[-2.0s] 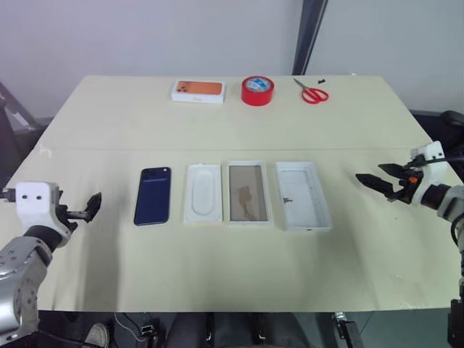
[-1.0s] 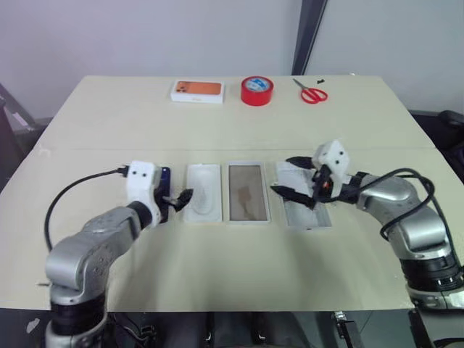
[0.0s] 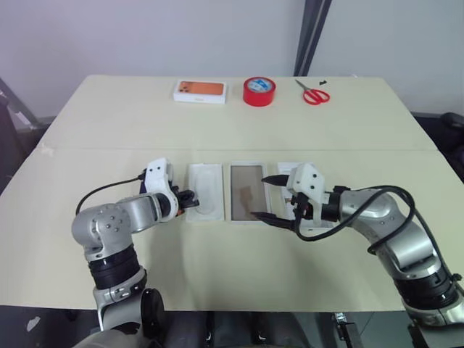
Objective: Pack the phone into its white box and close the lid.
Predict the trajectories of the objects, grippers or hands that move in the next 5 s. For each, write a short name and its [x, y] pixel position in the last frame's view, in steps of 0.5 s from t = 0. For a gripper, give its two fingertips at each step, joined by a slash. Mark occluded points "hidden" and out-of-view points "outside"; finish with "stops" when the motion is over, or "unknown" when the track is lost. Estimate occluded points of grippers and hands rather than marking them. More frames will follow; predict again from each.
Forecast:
dark blue phone: [153, 196] [153, 196] [153, 196] [153, 196] [153, 196] [153, 196] [153, 196] [153, 196] [153, 196] [154, 195] [173, 194]
white insert tray: [205, 192] [208, 171] [229, 175] [239, 182] [248, 190] stops
left gripper: [198, 203]/[194, 193] [197, 181]/[196, 173] [201, 181]/[208, 176] [184, 182]/[201, 184] [167, 183]/[195, 191] [174, 188]/[197, 207] [175, 191]/[197, 211] [158, 192]/[174, 201] [133, 195]/[141, 185] [144, 198]/[161, 186] [161, 197]/[179, 185]
right gripper: [261, 180]/[250, 212] [259, 187]/[251, 220] [257, 185]/[250, 212] [250, 180]/[246, 196] [244, 175]/[243, 180] [241, 177]/[241, 180] [237, 178]/[237, 181] [221, 188]/[221, 190] [199, 190]/[198, 192] [188, 199]/[187, 202] [190, 199]/[189, 203]

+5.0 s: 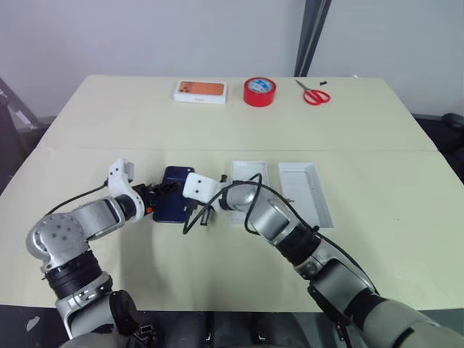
dark blue phone: [173, 194] [176, 193] [177, 192] [178, 193] [178, 193] [198, 191] [231, 188] [252, 189] [251, 191] [251, 191] [255, 193]
left gripper: [161, 197]/[179, 185] [167, 197]/[181, 183] [173, 196]/[182, 186] [172, 197]/[177, 189] [171, 198]/[171, 193] [190, 196]/[190, 191] [223, 192]/[223, 187] [244, 191]/[250, 183] [236, 190]/[248, 181] [213, 188]/[218, 188] [222, 193]/[226, 195]
right gripper: [190, 199]/[189, 203] [192, 199]/[191, 203] [194, 199]/[193, 203] [196, 200]/[196, 203] [199, 200]/[198, 204] [223, 192]/[223, 196] [252, 185]/[252, 187] [271, 180]/[271, 182] [278, 178]/[278, 181] [273, 188]/[273, 190] [276, 195]/[276, 198]

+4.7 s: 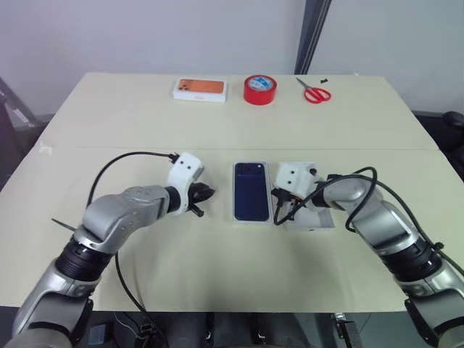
dark blue phone: [251, 191] [258, 195] [265, 199] [267, 201] [269, 203] [269, 203] [265, 202] [264, 202] [265, 202] [266, 202] hidden
white box base: [252, 193] [258, 196] [265, 200] [267, 202] [270, 204] [270, 204] [265, 203] [264, 203] [265, 203] stops
white box lid with blue phone picture: [304, 196] [312, 197] [320, 198] [320, 197] [320, 196] [318, 194] [291, 155] [226, 179] [232, 190] [253, 194] [259, 195]
left gripper: [212, 189]/[215, 191] [229, 196]/[233, 198] [242, 201]/[245, 203] [240, 200]/[243, 205] [239, 200]/[242, 206] [239, 203]/[242, 211] [205, 173]/[210, 180] [191, 165]/[197, 171] [224, 177]/[229, 184] [257, 187]/[262, 194] [249, 194]/[253, 201]
right gripper: [271, 191]/[271, 193] [279, 198]/[278, 201] [287, 204]/[286, 207] [294, 202]/[291, 207] [301, 201]/[296, 206] [301, 202]/[298, 206] [285, 163]/[282, 165] [223, 178]/[220, 177] [248, 181]/[245, 181] [292, 178]/[289, 181] [289, 185]/[287, 187]

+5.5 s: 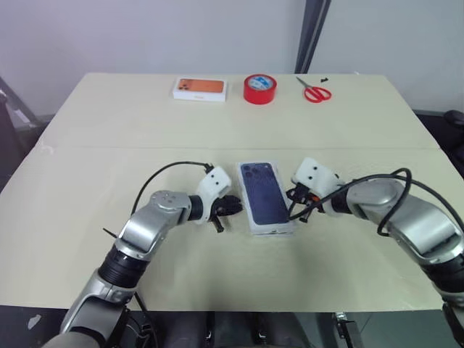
left gripper: [241, 201]/[243, 208] [248, 207]/[250, 212] [233, 201]/[236, 206] [234, 198]/[238, 204] [239, 197]/[244, 203] [244, 196]/[248, 202] [243, 195]/[248, 201] [245, 176]/[250, 180] [248, 175]/[253, 179] [209, 178]/[214, 182] [181, 180]/[186, 184]
right gripper: [286, 191]/[286, 194] [285, 203]/[284, 206] [286, 199]/[285, 202] [288, 197]/[287, 200] [290, 196]/[289, 199] [294, 192]/[293, 195] [296, 185]/[294, 187] [277, 181]/[276, 183] [277, 179]/[276, 182] [287, 196]/[286, 199] [294, 209]/[293, 211]

